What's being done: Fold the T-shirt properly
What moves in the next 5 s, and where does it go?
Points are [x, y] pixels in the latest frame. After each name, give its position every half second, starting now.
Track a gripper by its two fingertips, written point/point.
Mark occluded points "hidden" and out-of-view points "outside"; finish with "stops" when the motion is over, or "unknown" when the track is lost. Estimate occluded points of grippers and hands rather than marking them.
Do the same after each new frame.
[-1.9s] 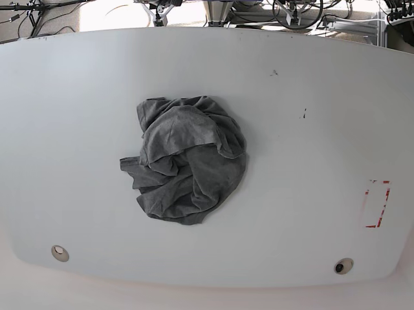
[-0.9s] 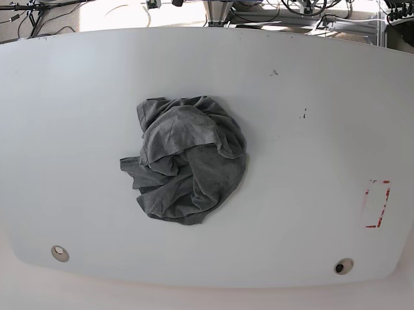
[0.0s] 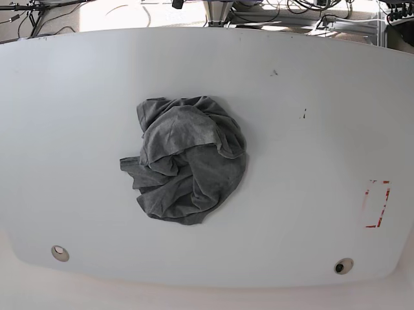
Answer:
robot's left gripper: outside outside outside outside [343, 3]/[337, 2] [350, 16]/[344, 14] [351, 37]/[345, 36] [354, 56]/[348, 55] [361, 69]/[355, 68] [363, 85]/[356, 85] [368, 95]/[350, 92]
robot's right gripper: outside outside outside outside outside [153, 6]/[145, 7] [147, 27]/[140, 28] [147, 44]/[140, 45] [145, 59]/[137, 60] [147, 82]/[139, 84] [166, 105]/[154, 109]

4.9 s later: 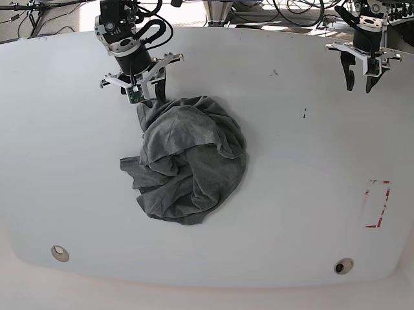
robot's left gripper: [367, 94]/[352, 92] [373, 99]/[347, 95] stops
robot's right gripper: [161, 101]/[151, 104] [192, 109]/[175, 116] [224, 96]/[200, 112] [235, 95]/[212, 112] [235, 97]/[212, 113] [233, 94]/[212, 110] [226, 107]/[204, 122] [222, 116]/[199, 130] [217, 126]/[196, 140] [212, 128]/[191, 141] [216, 124]/[194, 137]

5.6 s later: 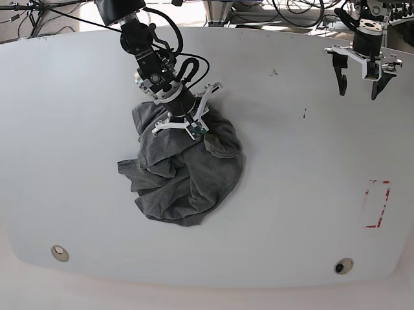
grey T-shirt: [184, 163] [184, 163] [183, 163] [179, 164] [172, 162] [160, 165] [160, 183] [170, 193] [175, 197] [171, 201] [168, 204]
robot's left gripper: [373, 101]/[346, 97] [372, 103]/[345, 99] [370, 106]/[342, 102] [365, 107]/[338, 103] [365, 112]/[337, 107] [368, 131]/[341, 128] [328, 153]/[301, 148] [330, 150]/[302, 145] [320, 158]/[293, 151] [295, 167]/[267, 157] [259, 163]/[232, 152]
robot's right gripper: [208, 133]/[206, 134] [209, 135]/[207, 136] [209, 148]/[207, 149] [188, 169]/[187, 170] [168, 183]/[167, 184] [157, 208]/[155, 209] [151, 228]/[149, 229] [153, 283]/[151, 284] outside outside outside

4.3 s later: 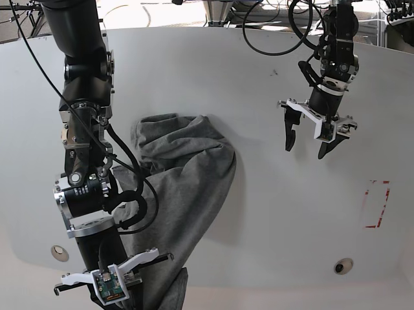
grey T-shirt: [172, 200] [169, 202] [170, 204] [181, 205] [191, 206] [199, 211] [202, 215] [201, 215] [201, 214] [204, 212] [217, 209]
robot's left gripper: [317, 160]/[289, 153] [265, 165]/[238, 154] [255, 159]/[229, 149] [246, 166]/[221, 154] [245, 168]/[220, 157] [232, 170]/[207, 158] [228, 172]/[205, 162] [219, 168]/[199, 160] [218, 162]/[218, 162] [240, 163]/[240, 163] [270, 178]/[269, 178]

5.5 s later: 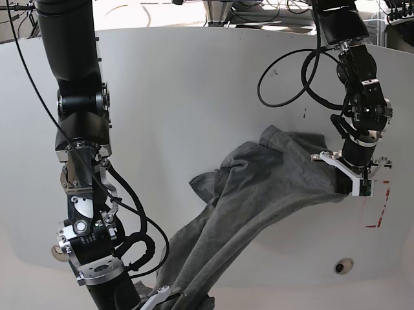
grey T-shirt: [248, 206] [254, 218] [250, 226] [269, 237] [278, 252] [291, 264] [296, 267] [271, 250] [235, 218] [217, 181] [220, 157]
robot's left gripper: [340, 199]/[339, 199] [344, 220]/[343, 220] [339, 235]/[339, 235] [373, 257]/[372, 257] [391, 286]/[390, 286] [405, 309]/[404, 309] outside [394, 287]/[394, 288] [367, 226]/[367, 226] [345, 173]/[345, 173] [344, 134]/[344, 134]
robot's right gripper: outside outside outside outside outside outside outside outside [84, 286]/[82, 287] [79, 216]/[78, 216] [84, 167]/[82, 167]

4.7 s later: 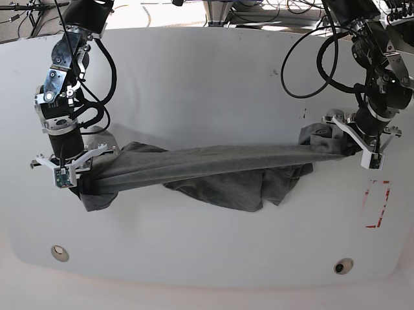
grey T-shirt: [215, 167] [224, 150] [231, 135] [236, 155] [260, 217] [277, 230] [286, 253] [293, 262] [282, 273] [268, 260] [260, 223]
robot's left gripper: [346, 157]/[345, 157] [347, 124]/[347, 124] [353, 104]/[353, 104] [371, 170]/[370, 170] [397, 248]/[396, 248] [411, 248]/[410, 248] outside outside outside outside [409, 236]/[408, 236]
robot's right gripper: [84, 199]/[82, 199] [87, 150]/[86, 150] [93, 118]/[92, 118] [92, 180]/[90, 180] [91, 248]/[89, 249] [114, 269]/[113, 270] outside outside outside outside [87, 271]/[85, 272]

